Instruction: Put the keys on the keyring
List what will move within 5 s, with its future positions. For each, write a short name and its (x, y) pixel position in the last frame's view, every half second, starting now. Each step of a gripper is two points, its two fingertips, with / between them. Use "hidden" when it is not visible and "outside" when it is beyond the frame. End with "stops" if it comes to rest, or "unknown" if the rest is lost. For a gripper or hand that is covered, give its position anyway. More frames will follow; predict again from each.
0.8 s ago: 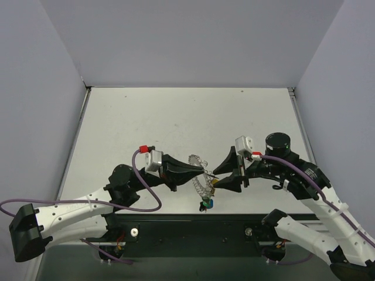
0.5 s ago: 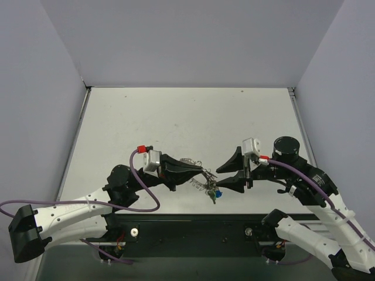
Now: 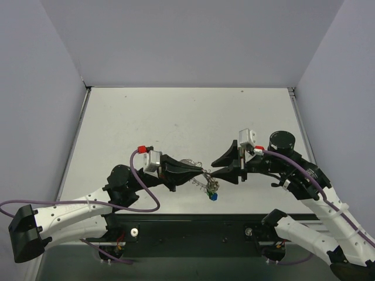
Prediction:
metal ring with keys: (198, 176) (198, 176) (198, 178) (196, 176) (195, 174) (201, 176) (200, 172) (207, 165) (198, 166) (196, 170) (195, 173)
robot's left gripper: (202, 170)/(202, 170) (202, 170)/(202, 170) (203, 171)/(203, 171) (203, 172)/(203, 172) (204, 172)/(204, 172) (203, 169)/(203, 169) (205, 164)/(205, 164) (211, 157)/(211, 157) (200, 167)/(200, 167) (183, 162)/(196, 173) (171, 150)/(186, 156)
robot's right gripper: (210, 171)/(210, 165) (208, 172)/(208, 170) (207, 171)/(207, 171) (206, 173)/(206, 173) (206, 176)/(205, 172) (212, 179)/(212, 166) (211, 178)/(214, 164) (212, 174)/(218, 161) (212, 178)/(217, 165) (211, 180)/(216, 166) (209, 170)/(219, 157)

